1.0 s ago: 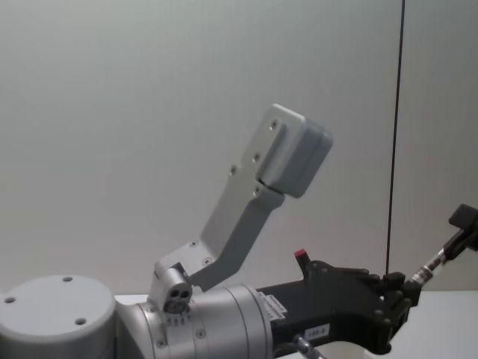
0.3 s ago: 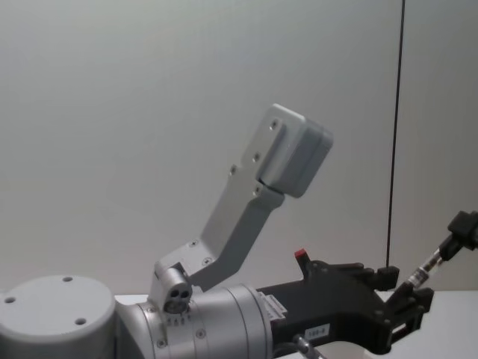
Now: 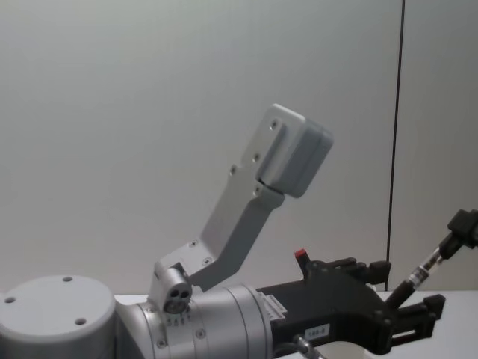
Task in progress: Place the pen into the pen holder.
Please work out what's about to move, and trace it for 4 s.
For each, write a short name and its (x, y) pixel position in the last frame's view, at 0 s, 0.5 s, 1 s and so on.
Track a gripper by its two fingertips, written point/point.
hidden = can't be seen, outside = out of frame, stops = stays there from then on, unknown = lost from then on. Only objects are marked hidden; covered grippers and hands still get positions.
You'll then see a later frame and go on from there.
black and clear pen: (426, 269) (436, 256) (441, 226) (424, 201) (395, 202) (371, 217) (352, 235) (351, 283) (355, 309)
left gripper: (388, 266)/(441, 300) (378, 261)/(450, 308) stops
right gripper: (455, 220)/(465, 230) (464, 206)/(474, 215) (465, 176)/(475, 185) (441, 154)/(451, 160) (407, 159)/(416, 163) (380, 175)/(389, 178) (358, 193)/(370, 194) (344, 205)/(366, 207) (339, 204)/(366, 207)

